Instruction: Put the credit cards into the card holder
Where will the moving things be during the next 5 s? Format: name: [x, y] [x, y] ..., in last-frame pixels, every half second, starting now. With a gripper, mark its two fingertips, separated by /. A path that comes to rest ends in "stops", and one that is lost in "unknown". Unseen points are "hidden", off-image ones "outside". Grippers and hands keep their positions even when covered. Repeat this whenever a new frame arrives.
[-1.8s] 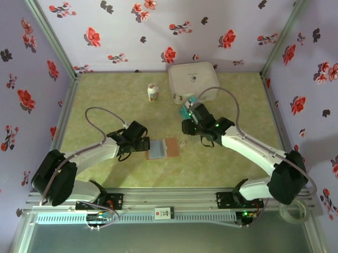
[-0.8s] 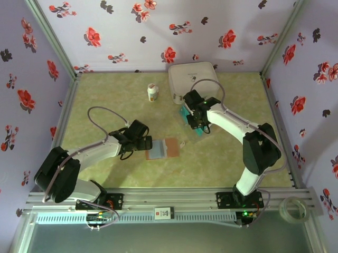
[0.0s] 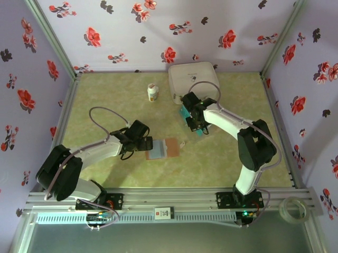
teal credit card: [197, 128] [197, 127] [189, 125] [176, 130] [171, 136] [170, 137] [169, 137] [168, 140] [166, 142] [164, 143] [163, 144]
robot's left gripper: [130, 144]/[148, 143] [130, 144]/[148, 143] [128, 143]/[147, 142] [127, 142]/[146, 142] [132, 143]/[150, 143] [134, 145]/[152, 147] [133, 147]/[151, 149] [132, 146]/[150, 148] stops
robot's right gripper: [197, 126]/[199, 125] [196, 124]/[196, 124] [190, 117]/[190, 117] [177, 131]/[177, 131] [175, 138]/[175, 138] [173, 137]/[173, 137] [173, 137]/[173, 137] [171, 139]/[171, 139] [168, 141]/[169, 141] stops

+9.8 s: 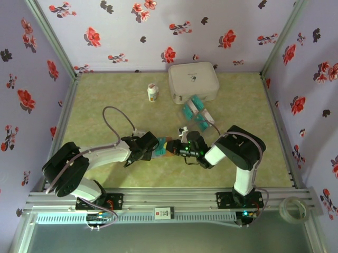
teal credit card: [161, 146] [160, 147] [160, 148] [159, 148] [157, 148] [158, 148] [159, 148] [160, 148] [158, 148] [156, 149] [154, 149]
robot's left gripper: [126, 149]/[145, 151] [126, 149]/[145, 151] [126, 149]/[145, 151] [126, 149]/[145, 151] [126, 149]/[145, 151] [123, 146]/[142, 147] [118, 148]/[138, 147] [118, 152]/[137, 151] stops
robot's right gripper: [165, 146]/[165, 146] [164, 147]/[164, 147] [164, 148]/[164, 148] [163, 148]/[163, 148] [161, 147]/[162, 148] [159, 145]/[163, 146] [160, 140]/[167, 141] [168, 141]/[168, 141] [165, 145]/[165, 145] [162, 147]/[162, 147] [158, 148]/[158, 148]

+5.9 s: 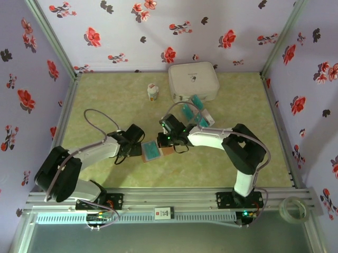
robot's right gripper: [159, 143]/[159, 143] [158, 144]/[158, 144] [155, 144]/[155, 144] [152, 145]/[152, 145] [156, 142]/[156, 142] [157, 144]/[157, 144] [154, 145]/[154, 145] [153, 146]/[153, 146] [152, 143]/[157, 142] [167, 137]/[175, 137] [174, 141]/[174, 141]

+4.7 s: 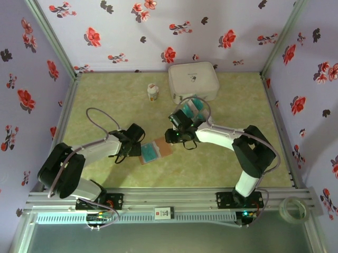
robot's left gripper: [115, 151]/[134, 150] [116, 150]/[135, 149] [128, 142]/[147, 141] [135, 147]/[151, 145] [137, 147]/[153, 145] [137, 146]/[153, 144] [141, 147]/[157, 145] [141, 148]/[156, 146] [141, 147]/[157, 145] [142, 145]/[157, 143] [145, 140]/[159, 137]
robot's right gripper: [168, 138]/[174, 138] [178, 143]/[178, 143] [182, 145]/[183, 145] [181, 139]/[185, 139] [173, 150]/[174, 150] [173, 151]/[174, 151] stops

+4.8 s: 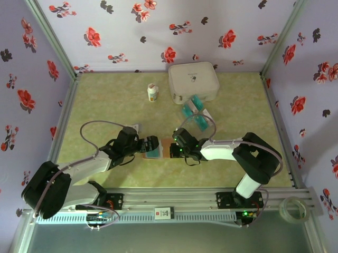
teal credit card: [153, 149] [155, 148] [161, 148] [170, 151] [174, 152] [178, 154] [175, 153] [172, 151] stops
tan leather card holder: [158, 149] [162, 148] [167, 148] [177, 152] [180, 155] [183, 157] [178, 154] [173, 151] [170, 150] stops
robot's left gripper: [142, 143]/[157, 140] [150, 138]/[164, 135] [155, 137]/[169, 134] [169, 140]/[183, 138] [174, 141]/[188, 140] [174, 141]/[188, 140] [174, 141]/[188, 140] [170, 140]/[185, 139] [167, 144]/[181, 143] [165, 147]/[180, 144] [157, 140]/[173, 136]
robot's right gripper: [172, 151]/[172, 151] [171, 151]/[171, 151] [178, 142]/[178, 142] [200, 142]/[200, 142] [200, 149]/[207, 150] [200, 159]/[206, 160] [200, 160]/[200, 160] [189, 151]/[189, 151] [185, 147]/[185, 147] [184, 147]/[186, 147] [183, 141]/[189, 142]

